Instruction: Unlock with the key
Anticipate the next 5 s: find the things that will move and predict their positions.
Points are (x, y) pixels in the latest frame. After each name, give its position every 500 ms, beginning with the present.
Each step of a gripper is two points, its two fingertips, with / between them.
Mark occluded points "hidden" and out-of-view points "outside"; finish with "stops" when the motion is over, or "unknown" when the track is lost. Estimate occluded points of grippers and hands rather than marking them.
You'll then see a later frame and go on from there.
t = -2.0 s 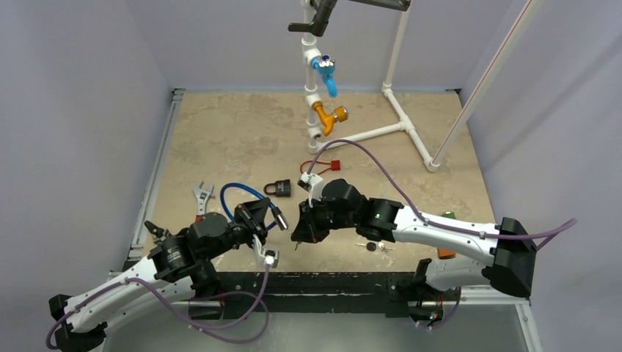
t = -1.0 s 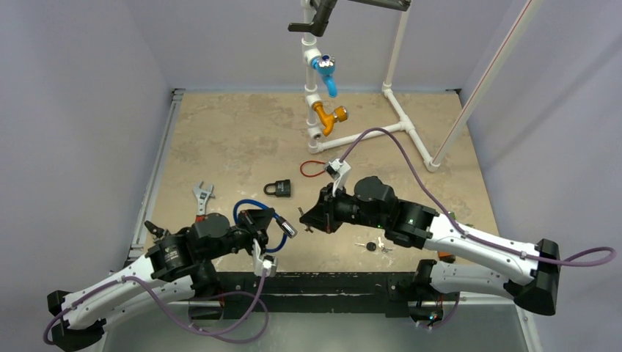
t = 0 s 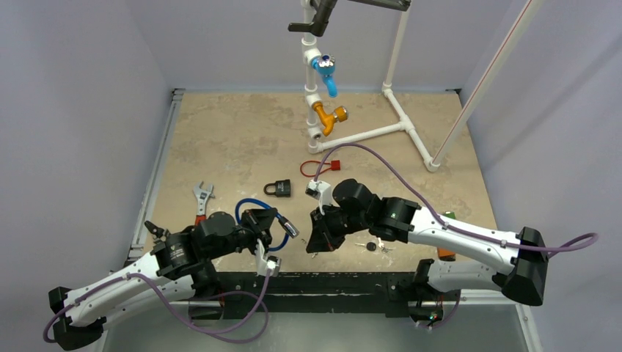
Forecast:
small silver keys on a ring: (310, 247) (307, 247) (306, 247) (307, 247) (308, 247) (308, 248) (308, 251) (308, 250) (308, 250) (307, 247) (308, 234)
robot's left gripper: (276, 213)/(276, 213) (277, 214)/(277, 214) (277, 214)/(277, 214) (277, 215)/(277, 215) (278, 216)/(278, 216) (278, 216)/(278, 216) (278, 217)/(278, 217) (278, 217)/(278, 217) (278, 218)/(278, 218) (277, 217)/(277, 218) (267, 199)/(267, 199)
robot's right gripper: (308, 249)/(308, 249) (305, 248)/(305, 248) (304, 248)/(304, 248) (305, 247)/(305, 247) (306, 248)/(306, 248) (306, 249)/(306, 249) (305, 252)/(305, 252) (306, 251)/(306, 251) (306, 251)/(306, 251) (306, 250)/(306, 250) (308, 235)/(308, 235)

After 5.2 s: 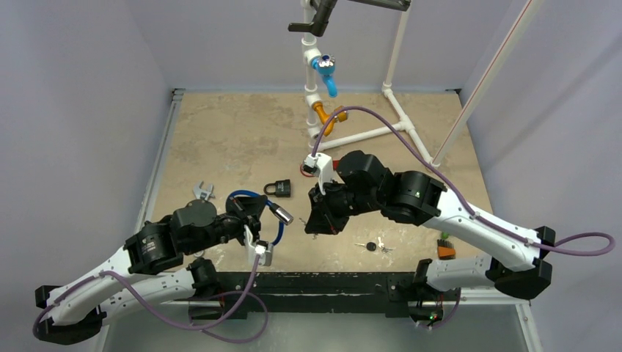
blue cable lock: (259, 217) (258, 215) (259, 216) (259, 215) (259, 215) (259, 215) (256, 213) (254, 210) (252, 208) stops
robot's right gripper: (307, 229)/(307, 229) (308, 235)/(308, 235) (303, 235)/(303, 235) (302, 235)/(302, 235) (303, 233)/(303, 233) (304, 233)/(304, 233) (301, 233)/(301, 233) (297, 231)/(297, 231) (294, 228)/(294, 228) (296, 235)/(296, 235) (296, 229)/(296, 229)

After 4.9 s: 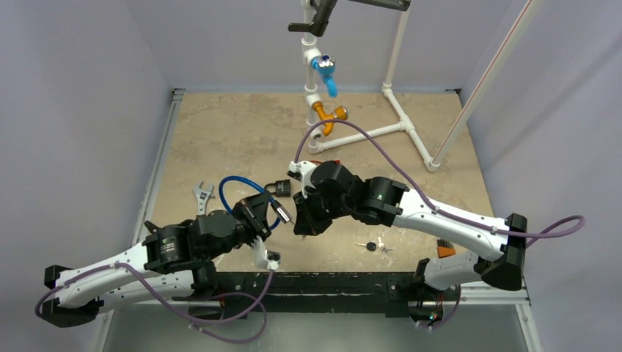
blue cable lock: (253, 204) (250, 203) (248, 201) (247, 206) (251, 217) (260, 223) stops
small silver keys on a ring: (298, 231) (298, 233) (298, 232) (297, 223) (299, 209) (305, 198) (309, 209) (304, 213) (301, 212) stops
robot's left gripper: (269, 196)/(269, 196) (268, 197)/(267, 197) (269, 198)/(269, 198) (262, 198)/(262, 198) stops
robot's right gripper: (296, 229)/(296, 229) (292, 232)/(292, 232) (294, 229)/(294, 229) (294, 219)/(294, 219) (295, 201)/(295, 201) (303, 189)/(303, 189) (307, 200)/(307, 200) (301, 206)/(301, 206) stops

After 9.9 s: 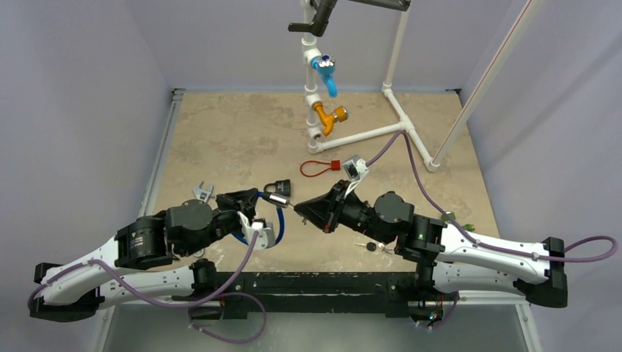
blue cable lock: (257, 218) (254, 217) (251, 214) (248, 212) (249, 214) (269, 228) (274, 230) (278, 232) stops
small silver keys on a ring: (297, 211) (298, 218) (300, 220) (296, 221) (296, 220) (304, 216) (309, 229) (303, 237) (290, 236) (285, 232) (283, 233)
robot's left gripper: (258, 194)/(259, 195) (261, 196)/(261, 197) (261, 196)/(261, 196) (259, 195)/(259, 195) (260, 195)/(260, 196) (273, 208)/(273, 208) (272, 209)/(272, 217) (283, 198)/(283, 231) (285, 223)/(280, 256) (291, 230)/(290, 245) (286, 240)/(286, 240)
robot's right gripper: (297, 206)/(297, 206) (297, 213)/(297, 213) (297, 213)/(297, 213) (293, 213)/(293, 213) (290, 215)/(290, 215) (307, 204)/(307, 204) (316, 219)/(316, 219) (300, 232)/(300, 232) (284, 231)/(284, 231) (277, 224)/(277, 224) (274, 224)/(274, 222)

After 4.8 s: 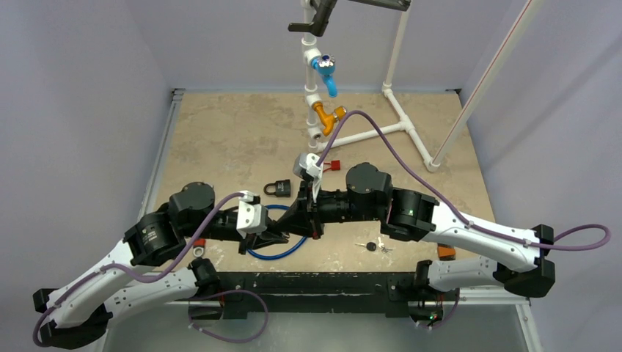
small silver keys on a ring: (284, 233) (283, 233) (281, 234) (276, 232) (269, 231) (288, 221) (291, 218) (291, 214) (290, 204) stops
robot's left gripper: (288, 238)/(288, 240) (285, 238)/(285, 238) (281, 236)/(281, 236) (280, 242)/(280, 242) (265, 226)/(265, 226) (291, 215)/(291, 215) (290, 210)/(290, 210) (289, 206)/(289, 206) (288, 197)/(288, 197) stops
robot's right gripper: (276, 226)/(276, 226) (272, 223)/(275, 216) (292, 223)/(300, 209) (289, 235)/(295, 221) (310, 210)/(321, 198) (288, 213)/(296, 202) (299, 216)/(301, 211) (302, 214)/(302, 214) (310, 225)/(312, 221) (307, 201)/(312, 193) (294, 202)/(297, 197)

